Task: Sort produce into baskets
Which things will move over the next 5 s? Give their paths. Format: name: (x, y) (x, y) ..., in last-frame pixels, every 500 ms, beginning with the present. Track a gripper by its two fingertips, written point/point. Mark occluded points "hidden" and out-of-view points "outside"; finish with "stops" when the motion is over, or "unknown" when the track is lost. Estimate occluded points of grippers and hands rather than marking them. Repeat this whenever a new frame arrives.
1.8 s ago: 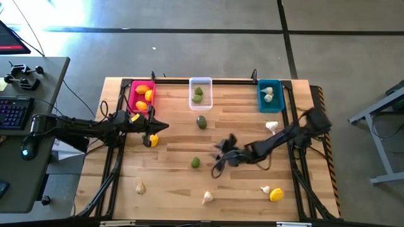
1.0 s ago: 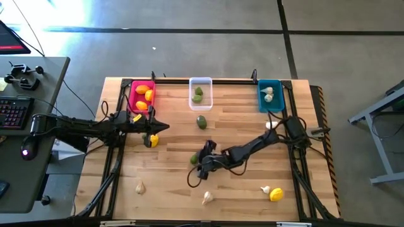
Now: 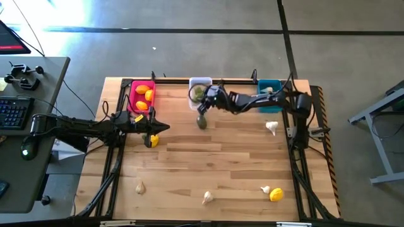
robot's left gripper: (170, 127)/(170, 127) (170, 128)/(170, 128) (170, 129)/(170, 129) (171, 129)/(171, 129) (163, 134)/(163, 134) (157, 140)/(157, 140) (156, 142)/(156, 144) (151, 139)/(155, 145) (152, 136)/(155, 143) (154, 139)/(155, 141) (159, 138)/(160, 139)
robot's right gripper: (199, 99)/(203, 96) (202, 98)/(205, 95) (202, 99)/(207, 96) (201, 99)/(204, 95) (196, 110)/(196, 109) (193, 122)/(193, 122) (199, 133)/(199, 133) stops

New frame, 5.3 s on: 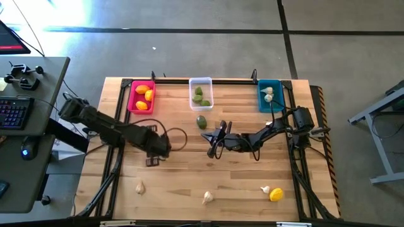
robot's left gripper: (157, 144)/(157, 150) (152, 138)/(153, 147) (149, 139)/(152, 147) (158, 141)/(159, 146) (159, 119)/(161, 123) (143, 89)/(147, 92) (139, 87)/(143, 90) (139, 94)/(144, 98) (139, 91)/(145, 97) (162, 101)/(164, 104) (175, 127)/(175, 127)
robot's right gripper: (202, 135)/(202, 135) (202, 135)/(202, 135) (202, 135)/(202, 135) (202, 135)/(202, 135) (202, 135)/(202, 135) (202, 135)/(202, 135) (203, 136)/(203, 136) (203, 136)/(203, 136) (203, 136)/(203, 136) (204, 137)/(204, 137) (207, 147)/(207, 147)

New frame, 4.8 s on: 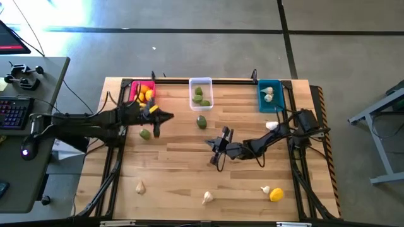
small garlic bulb: (266, 190) (266, 190) (266, 190) hidden hidden hidden hidden hidden hidden hidden (264, 105)
robot's left gripper: (174, 115)/(174, 116) (174, 140)/(174, 140) (173, 142)/(173, 142) (173, 142)/(173, 142) (174, 142)/(174, 142) (175, 141)/(175, 141) (176, 138)/(176, 138) stops
robot's right gripper: (204, 141)/(204, 141) (217, 162)/(217, 162) (245, 180)/(246, 178) (261, 186)/(264, 180) (265, 193)/(268, 184) (265, 194)/(266, 190) (240, 171)/(240, 169) (244, 111)/(245, 109) (266, 101)/(268, 99) (267, 102)/(271, 100) (258, 94)/(264, 91)

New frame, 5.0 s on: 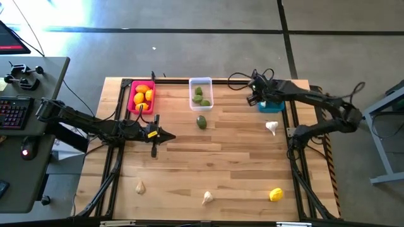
dark green avocado: (201, 122) (201, 122) (201, 122) (201, 122) (201, 122) (201, 122) (200, 122) (199, 121) (199, 113) (199, 104) (199, 97)
robot's right gripper: (258, 94)/(264, 91) (232, 115)/(233, 114) (217, 136)/(218, 136) (204, 129)/(209, 123) (202, 125)/(210, 118) (200, 124)/(208, 118) (197, 125)/(205, 119) (199, 124)/(203, 121) (194, 107)/(198, 104) (203, 88)/(207, 86) (204, 88)/(210, 86)

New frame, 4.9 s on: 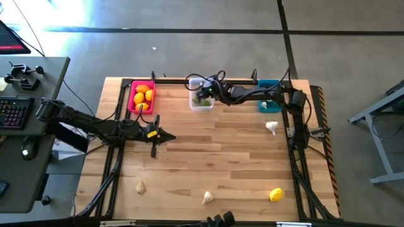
robot's right gripper: (203, 88)/(209, 86) (203, 92)/(207, 90) (201, 96)/(208, 92) (199, 103)/(201, 101) (198, 108)/(198, 108) (195, 110)/(195, 110) (201, 122)/(201, 122) (223, 136)/(223, 136) (241, 150)/(241, 150) (265, 133)/(265, 133) (266, 133)/(272, 129)

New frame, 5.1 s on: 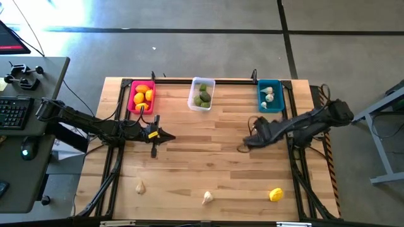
robot's left gripper: (176, 138)/(176, 138) (176, 138)/(176, 138) (176, 138)/(176, 138) (176, 138)/(176, 138) (176, 138)/(176, 138) (176, 138)/(176, 138) (176, 136)/(176, 136) (176, 136)/(176, 136) (176, 137)/(176, 137) (175, 142)/(175, 142) (167, 162)/(167, 162)
robot's right gripper: (266, 130)/(273, 126) (270, 125)/(275, 117) (274, 131)/(278, 123) (274, 130)/(276, 127) (261, 111)/(263, 109) (268, 92)/(271, 91) (271, 91)/(274, 91) (269, 92)/(274, 91) (269, 93)/(275, 92) (243, 95)/(243, 95) (228, 124)/(228, 124)

